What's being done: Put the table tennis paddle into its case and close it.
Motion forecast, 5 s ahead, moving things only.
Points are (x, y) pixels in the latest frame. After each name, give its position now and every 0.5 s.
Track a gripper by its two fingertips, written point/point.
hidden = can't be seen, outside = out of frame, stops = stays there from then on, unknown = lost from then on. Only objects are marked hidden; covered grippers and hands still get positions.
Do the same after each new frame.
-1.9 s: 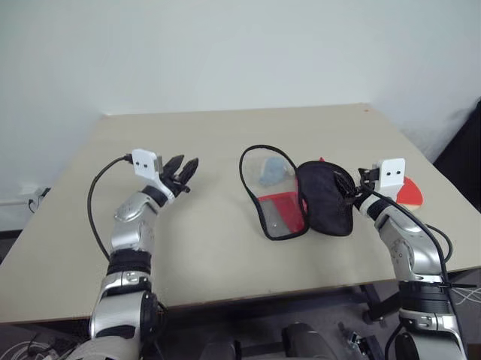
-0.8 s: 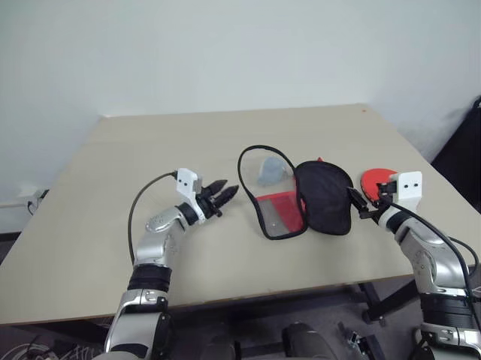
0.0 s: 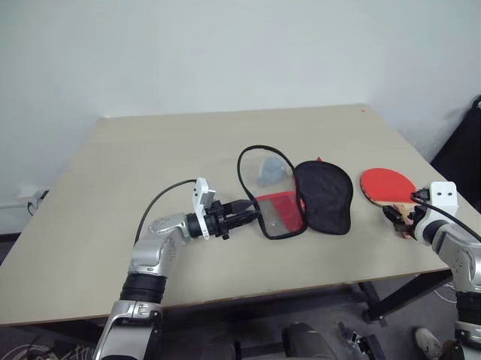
red table tennis paddle: (390, 194) (390, 194) (390, 194) (389, 193) (384, 170) (343, 163) (321, 169) (322, 176) (322, 182) (322, 186) (321, 188)
left gripper: (254, 202)/(261, 213) (265, 196)/(271, 208) (268, 194)/(274, 205) (268, 192)/(275, 203) (267, 192)/(274, 203) (266, 192)/(272, 203) stops
right gripper: (383, 207)/(413, 203) (386, 212)/(413, 209) (386, 212)/(408, 208) (390, 211)/(402, 208) (383, 193)/(393, 190) (346, 188)/(355, 185) (325, 192)/(334, 190) (325, 197)/(334, 194) (325, 203)/(334, 200) (323, 205)/(334, 202) (317, 205)/(338, 202)

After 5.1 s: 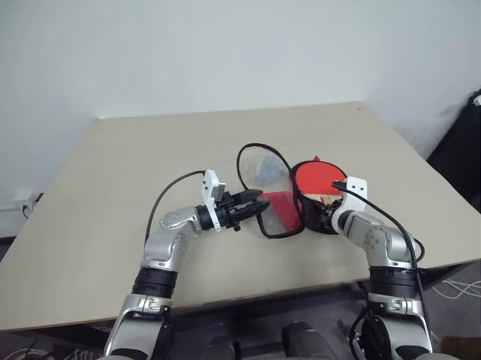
red and black paddle case: (295, 193) (295, 193) (295, 193) (298, 192) (307, 189) (315, 187) (321, 194) stops
left gripper: (263, 191)/(271, 202) (259, 188)/(266, 198) (234, 177)/(242, 181) (233, 184)/(241, 186) (269, 192)/(275, 196) (306, 201)/(309, 207) (310, 209)/(312, 213) (302, 194)/(304, 197) (297, 196)/(299, 200) (302, 209)/(304, 212) (303, 209)/(304, 213)
right gripper: (316, 205)/(339, 202) (314, 183)/(340, 174) (318, 178)/(343, 168) (325, 175)/(349, 166) (336, 169)/(359, 161) (347, 163)/(369, 156) (361, 157)/(382, 151) (361, 157)/(383, 150) (356, 158)/(377, 152) (356, 161)/(377, 155) (357, 163)/(379, 157)

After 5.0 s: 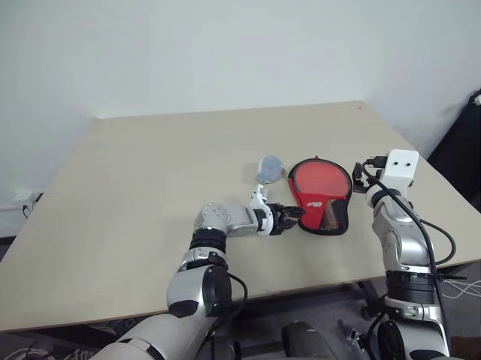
red table tennis paddle: (321, 189) (321, 189) (324, 189) (325, 188) (325, 189) (318, 190) (307, 191) (291, 198) (275, 208) (259, 218) (243, 229)
red and black paddle case: (321, 194) (321, 194) (323, 194) (324, 194) (325, 194) (317, 195) (306, 196) (289, 204) (272, 215) (255, 225) (239, 238)
blue and white plush zipper charm: (270, 170) (270, 170) (272, 170) (272, 170) (272, 170) (267, 169) (262, 168) (254, 170) (243, 174) (231, 178) (216, 184)
left gripper: (303, 209)/(304, 213) (307, 211)/(309, 214) (310, 211)/(311, 215) (299, 205)/(310, 215) (300, 205)/(312, 215) (294, 212)/(297, 216) (276, 208)/(277, 211) (253, 218)/(255, 222) (234, 231)/(235, 235) (214, 243)/(215, 247) (196, 258)/(197, 261)
right gripper: (357, 163)/(379, 157) (358, 162)/(380, 157) (362, 164)/(383, 160) (362, 164)/(383, 160) (360, 164)/(381, 160) (357, 165)/(378, 160) (354, 166)/(375, 161) (352, 166)/(373, 161) (348, 167)/(369, 162) (343, 168)/(365, 162) (339, 169)/(362, 163)

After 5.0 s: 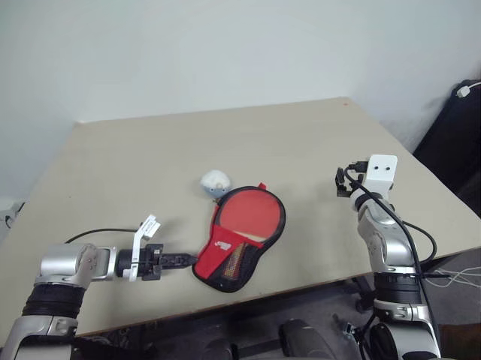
red table tennis paddle: (243, 229) (237, 242) (231, 256) (237, 247) stops
red and black paddle case: (239, 238) (232, 253) (226, 269) (233, 258) stops
blue and white plush zipper charm: (216, 184) (207, 194) (196, 207) (195, 208) (194, 208) (196, 208) stops
left gripper: (196, 258)/(197, 261) (189, 281)/(189, 284) (183, 306)/(183, 309) (191, 287)/(192, 291) (194, 272)/(197, 277) (208, 223)/(210, 227) (231, 209)/(234, 213) (238, 214)/(240, 218) (244, 220)/(247, 223) stops
right gripper: (339, 169)/(362, 163) (336, 169)/(358, 164) (334, 169)/(356, 164) (331, 170)/(352, 165) (329, 170)/(352, 165) (327, 171)/(350, 165) (326, 171)/(348, 165) (324, 170)/(348, 164) (322, 168)/(347, 163) (297, 177)/(322, 169) (262, 188)/(283, 178)

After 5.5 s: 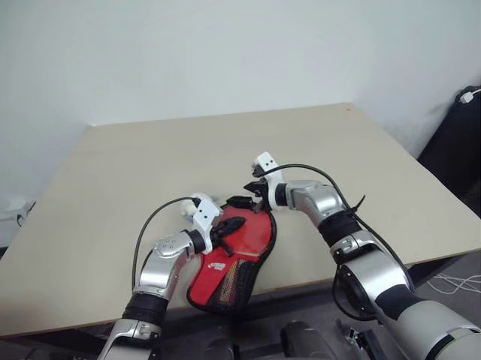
blue and white plush zipper charm: (198, 209) (194, 209) (190, 209) (185, 208) (183, 208) stops
left gripper: (243, 218)/(246, 220) (236, 217)/(239, 219) (226, 209)/(228, 211) (210, 185)/(212, 187) (184, 172)/(186, 174) (168, 183)/(170, 186) (168, 196)/(172, 199) (171, 202)/(180, 209) (171, 203)/(185, 215) (170, 204)/(189, 221) (171, 206)/(186, 218)
right gripper: (227, 200)/(243, 187) (228, 198)/(244, 184) (235, 197)/(246, 187) (241, 211)/(244, 207) (230, 222)/(233, 219) (223, 219)/(225, 216) (220, 224)/(223, 221) stops

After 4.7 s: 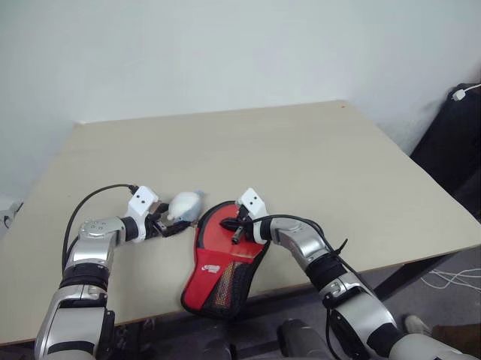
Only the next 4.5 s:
blue and white plush zipper charm: (184, 207) (184, 202) (193, 193) (206, 180) (226, 171) (250, 171) (261, 175) (265, 179) (253, 178) (245, 176)
left gripper: (170, 205)/(191, 223) (173, 205)/(186, 215) (182, 196)/(195, 206) (196, 185)/(208, 193) (216, 176)/(228, 184) (240, 176)/(249, 184) (250, 178)/(259, 187) (246, 173)/(262, 184) (225, 158)/(246, 169) (222, 156)/(241, 167)
right gripper: (219, 223)/(222, 220) (220, 223)/(222, 220) (220, 223)/(222, 220) (219, 223)/(222, 220) (219, 223)/(222, 220) (219, 223)/(222, 220) (219, 223)/(222, 220) (219, 224)/(221, 221) (222, 222)/(226, 218) (225, 216)/(239, 203)

